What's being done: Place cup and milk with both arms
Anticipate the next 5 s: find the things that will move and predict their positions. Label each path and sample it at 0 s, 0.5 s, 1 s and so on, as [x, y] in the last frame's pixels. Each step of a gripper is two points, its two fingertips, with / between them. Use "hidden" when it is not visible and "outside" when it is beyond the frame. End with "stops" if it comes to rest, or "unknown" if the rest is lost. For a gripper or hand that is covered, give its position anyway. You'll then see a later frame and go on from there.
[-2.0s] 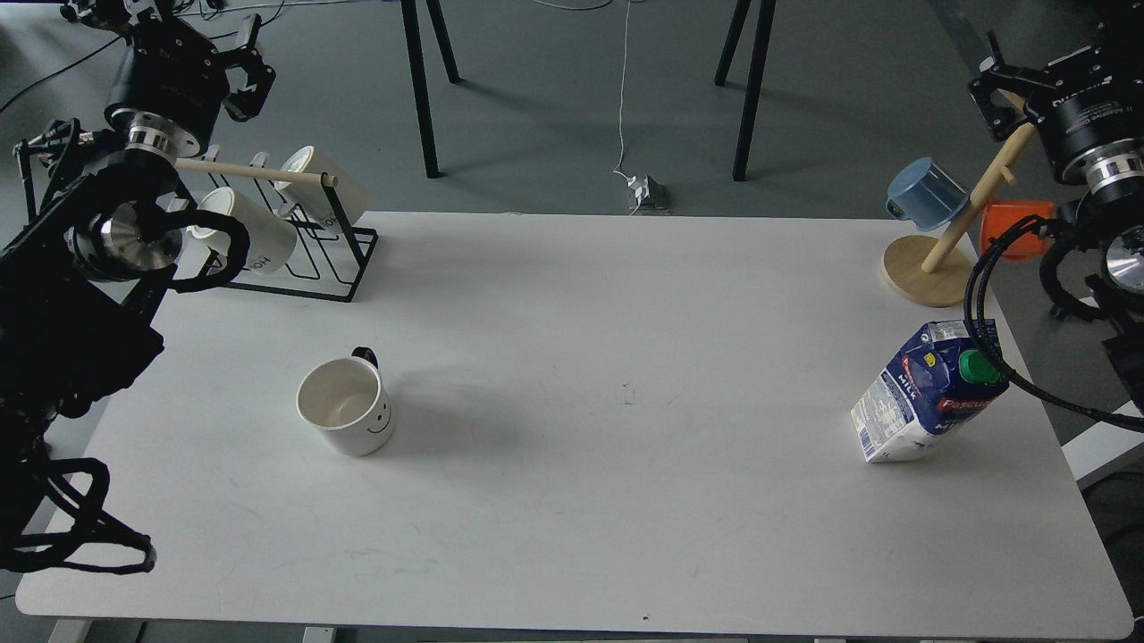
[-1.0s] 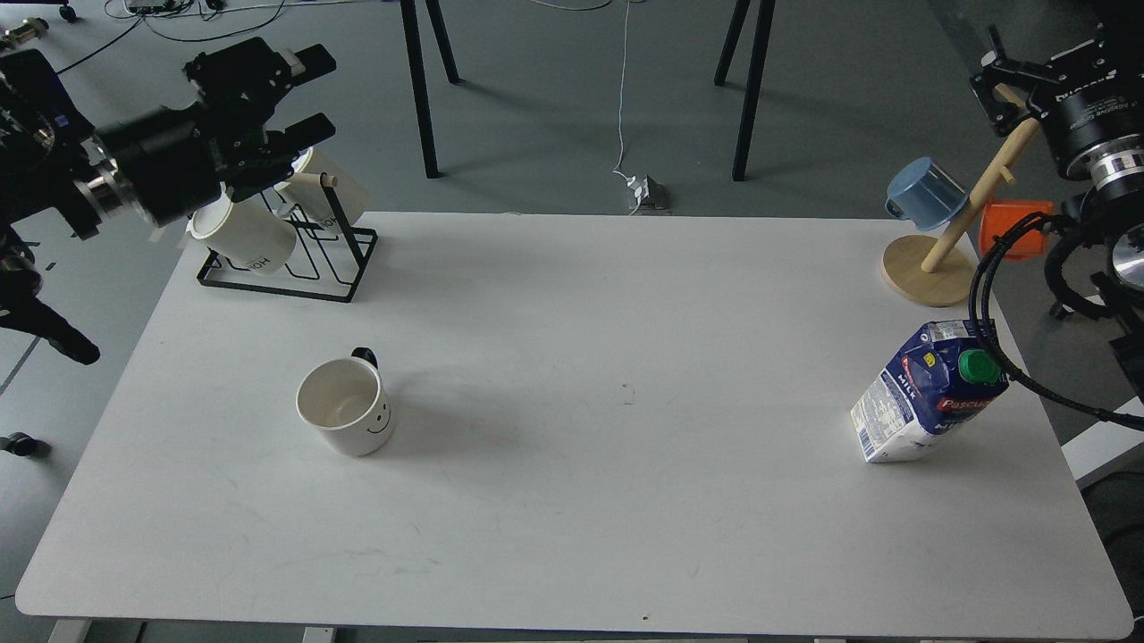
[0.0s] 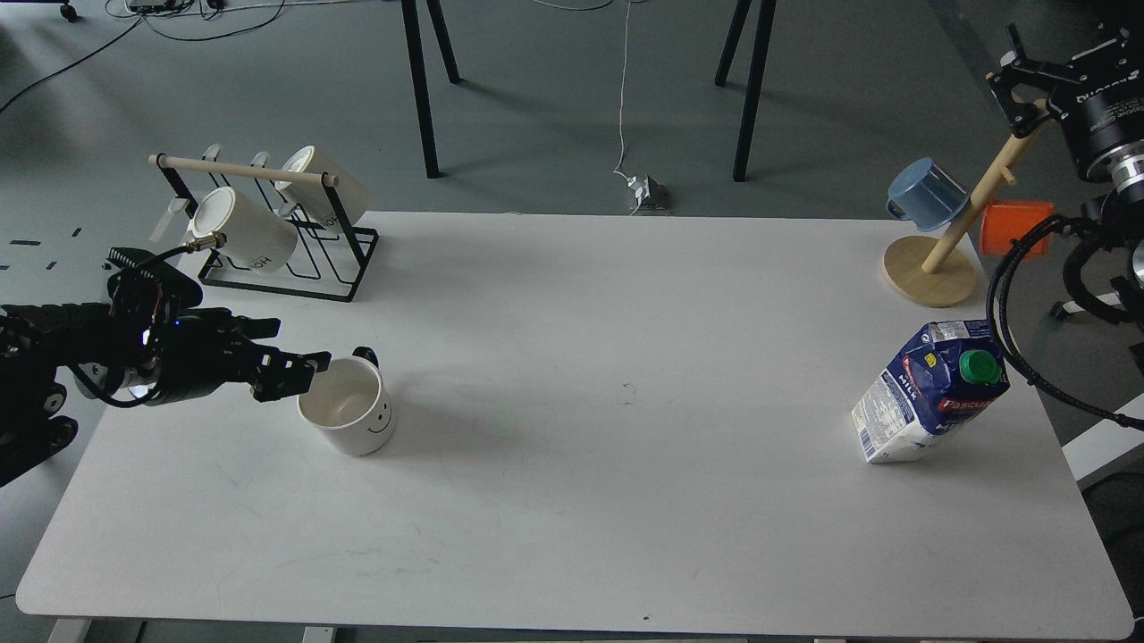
white smiley mug with black handle: [347, 404] [347, 404] [426, 380] [510, 361] [661, 420] [659, 422] [651, 428] stops
robot's left gripper: [320, 361]/[272, 335] [329, 398]/[307, 384] [345, 388]/[340, 385] [491, 327]/[487, 323] [650, 393]/[647, 387] [643, 397]/[637, 389] [646, 409]/[617, 375] [684, 175]/[634, 189] outside outside/[258, 32] [148, 1]/[242, 59]
robot's right gripper: outside/[1008, 28] outside/[1010, 31] outside/[1015, 31] outside/[1044, 24] outside outside outside outside outside/[1070, 64] outside/[1109, 232] [1103, 447]/[1001, 456]

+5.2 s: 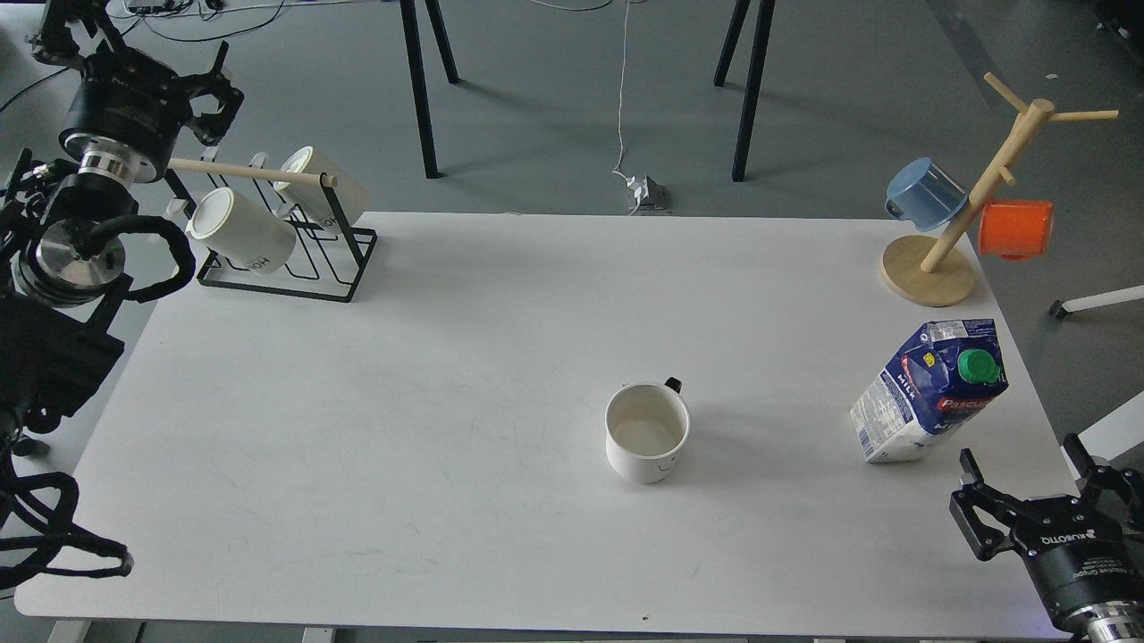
blue and white milk carton with green cap: [926, 391] [926, 391] [926, 391] [926, 390] [930, 386] [886, 384] [812, 384] [728, 391] [719, 402] stops
robot's left gripper: [145, 1]/[239, 60] outside/[226, 59] [135, 14]/[227, 74] [119, 29]/[211, 87] [112, 24]/[205, 83] [114, 22]/[207, 81] [95, 15]/[190, 75] [83, 15]/[179, 76] stops
robot's right gripper: [1068, 440]/[970, 452] [1000, 433]/[912, 448] [998, 405]/[909, 421] [986, 388]/[904, 400] [960, 377]/[908, 385] [950, 372]/[899, 380] [804, 379]/[758, 394] [746, 379]/[699, 398] [740, 393]/[684, 417] [753, 396]/[680, 427] [746, 419]/[674, 452]

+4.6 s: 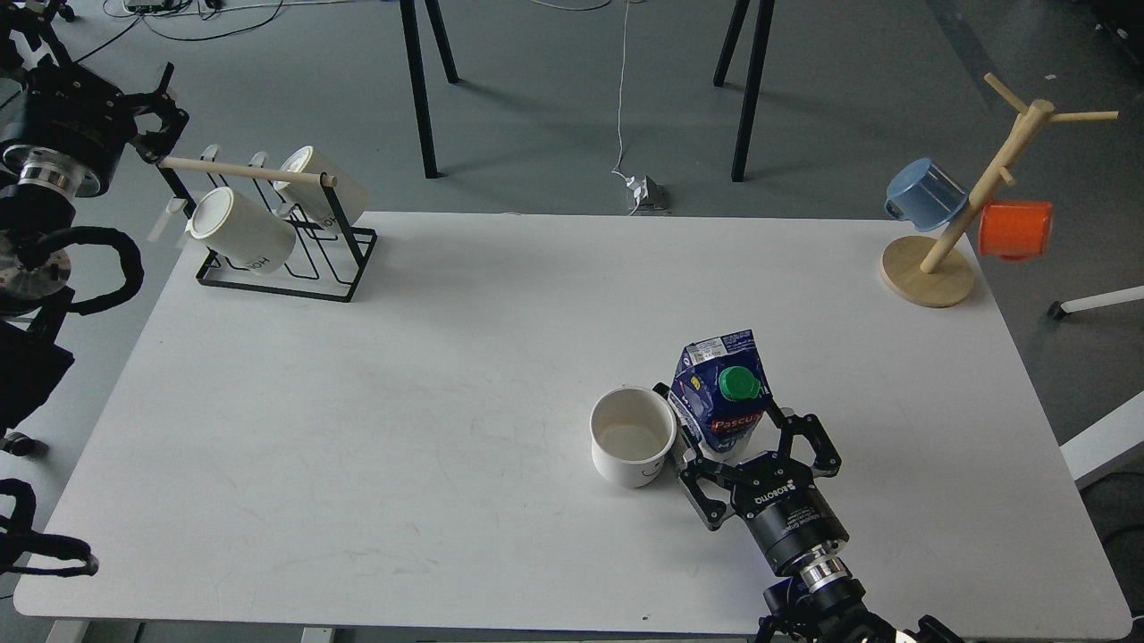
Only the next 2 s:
robot's left gripper: [89, 18]/[183, 81] [77, 15]/[172, 78] [68, 13]/[164, 77] [79, 21]/[174, 83] [127, 27]/[219, 85]
robot's right gripper: [753, 397]/[680, 428] [749, 434]/[677, 467] [811, 444]/[734, 479] [1034, 225]/[929, 277] outside/[1097, 22]

